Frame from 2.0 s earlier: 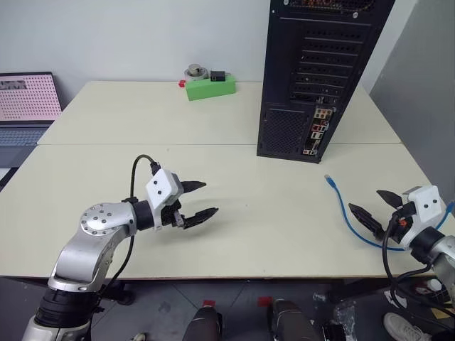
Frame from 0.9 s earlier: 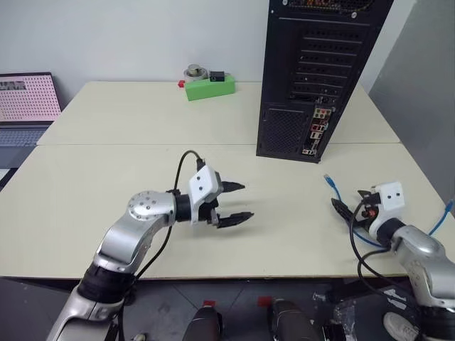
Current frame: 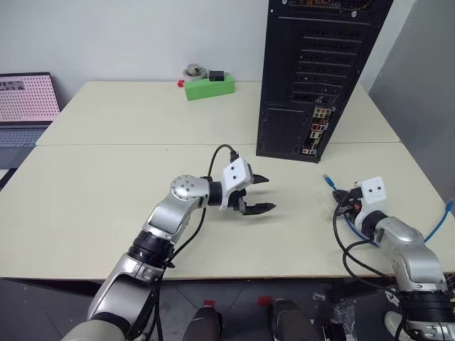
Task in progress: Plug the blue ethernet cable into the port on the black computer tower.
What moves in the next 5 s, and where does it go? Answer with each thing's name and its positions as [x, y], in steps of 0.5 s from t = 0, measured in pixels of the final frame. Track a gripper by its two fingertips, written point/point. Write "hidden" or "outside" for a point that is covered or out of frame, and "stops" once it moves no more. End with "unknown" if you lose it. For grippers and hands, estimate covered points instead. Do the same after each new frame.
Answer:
blue ethernet cable: [382, 247] [382, 246] [382, 245] [376, 232] [363, 218] [348, 242] [349, 243] [349, 244] [350, 243] [346, 243] [343, 243]
left gripper: [269, 180]/[276, 205] [266, 178]/[270, 205] [269, 181]/[273, 209] [267, 182]/[271, 210] [266, 184]/[268, 212] [264, 197]/[264, 223] [264, 205]/[263, 214] [265, 206]/[264, 212] [268, 201]/[266, 208] [266, 199]/[265, 206] [265, 194]/[263, 203]
right gripper: [332, 192]/[337, 190] [314, 183]/[318, 180] [328, 190]/[337, 190] [315, 191]/[320, 190] [293, 202]/[295, 199] [281, 215]/[282, 211] [282, 216]/[282, 211] [281, 216]/[283, 208] [275, 210]/[282, 197] [271, 209]/[277, 199] [272, 206]/[275, 201]

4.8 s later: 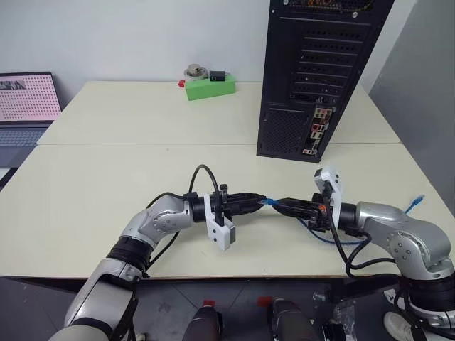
blue ethernet cable: [344, 243] [342, 244] [342, 236] [344, 222] [344, 215] [343, 214] [342, 213] stops
left gripper: [266, 197]/[264, 203] [263, 191]/[261, 204] [259, 171]/[265, 191] [260, 149]/[275, 168] [260, 140]/[277, 157] [257, 137]/[274, 155] stops
right gripper: [272, 206]/[275, 201] [273, 206]/[276, 201] [288, 180]/[291, 175] [308, 147]/[311, 144] [313, 136]/[316, 134] [312, 134]/[315, 133] [310, 132]/[314, 131] stops

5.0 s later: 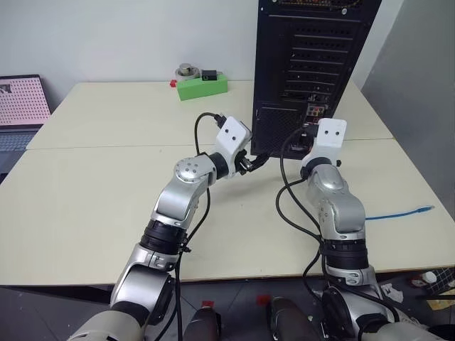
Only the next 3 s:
left gripper: [254, 136]/[271, 153] [254, 136]/[271, 153] [254, 136]/[271, 153] [254, 136]/[271, 153] [254, 136]/[271, 153] [252, 134]/[269, 152] [236, 139]/[251, 155]
right gripper: [308, 132]/[311, 131] [309, 131]/[313, 130] [309, 132]/[313, 131] [308, 131]/[311, 130] [305, 130]/[309, 129] [299, 131]/[310, 128] [295, 139]/[322, 134]

